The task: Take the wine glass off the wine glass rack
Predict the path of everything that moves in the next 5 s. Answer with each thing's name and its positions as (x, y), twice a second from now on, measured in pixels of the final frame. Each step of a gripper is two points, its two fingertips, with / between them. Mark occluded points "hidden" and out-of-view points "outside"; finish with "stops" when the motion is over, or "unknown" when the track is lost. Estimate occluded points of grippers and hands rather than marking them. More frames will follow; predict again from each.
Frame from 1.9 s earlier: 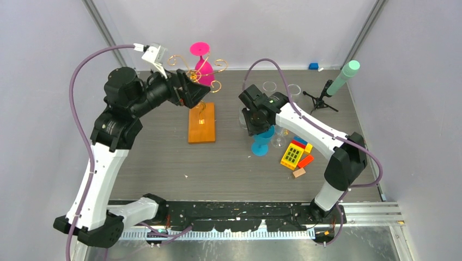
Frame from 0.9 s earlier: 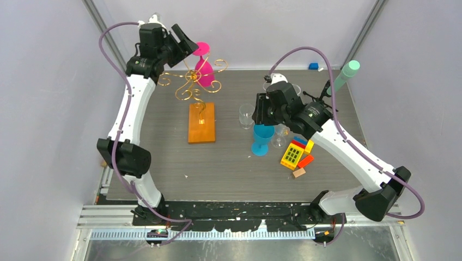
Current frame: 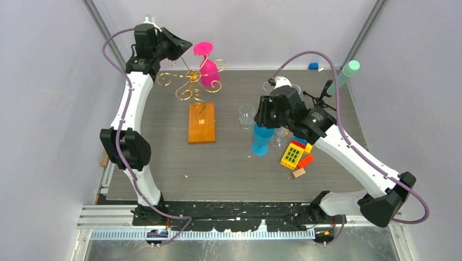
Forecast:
pink wine glass: (207, 68) (206, 68) (206, 68) (205, 68) (207, 70) (206, 71) (205, 70) (199, 66) (189, 55) (191, 36) (213, 37)
robot's left gripper: (190, 45)/(191, 44) (187, 48)/(192, 40) (191, 50)/(196, 43) (196, 47)/(196, 46) (199, 47)/(200, 45) (202, 45)/(203, 45) (202, 45)/(202, 44) (192, 42)/(192, 41) (181, 31)/(181, 30) (179, 11)/(179, 10) (198, 2)/(198, 2)

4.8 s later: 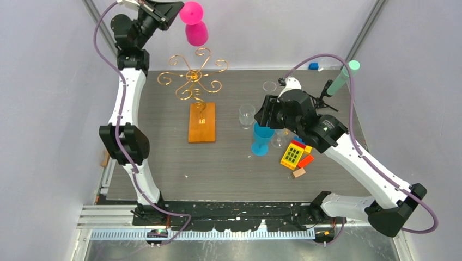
pink wine glass: (195, 26) (232, 49) (246, 78) (246, 92) (243, 92) (256, 88) (262, 86) (257, 83) (254, 82) (251, 88) (229, 105)
robot's left gripper: (183, 3)/(183, 2) (219, 18)/(219, 18) (243, 57)/(243, 56) (241, 70)/(241, 70) (236, 74)/(239, 71) (228, 87)/(233, 84) (235, 85)/(234, 79) (234, 82)/(230, 78) (227, 80)/(226, 80) (229, 87)/(229, 87) (218, 103)/(218, 103)
robot's right gripper: (256, 116)/(268, 117) (257, 102)/(271, 103) (259, 82)/(265, 84) (254, 79)/(255, 81) (252, 82)/(252, 82) (269, 84)/(269, 84) (291, 80)/(291, 80) (285, 75)/(285, 75) (294, 74)/(294, 74) (296, 81)/(292, 90) (305, 99)/(310, 111)

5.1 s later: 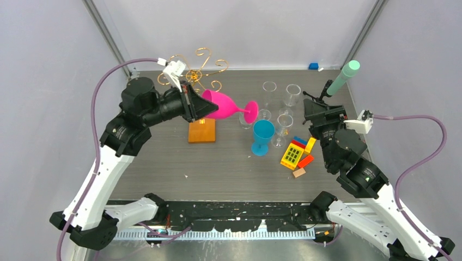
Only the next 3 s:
pink wine glass: (227, 107) (229, 131) (232, 138) stops
robot's left gripper: (218, 106)/(218, 106) (232, 131)/(232, 131) (241, 137)/(241, 137) (237, 130)/(247, 137) (219, 110)/(241, 124) (166, 107)/(194, 118) (119, 119)/(151, 125)
robot's right gripper: (305, 100)/(311, 111) (307, 103)/(314, 115) (313, 106)/(321, 117) (315, 107)/(323, 118) (317, 106)/(330, 120) (345, 107)/(365, 122) (376, 114)/(399, 133)

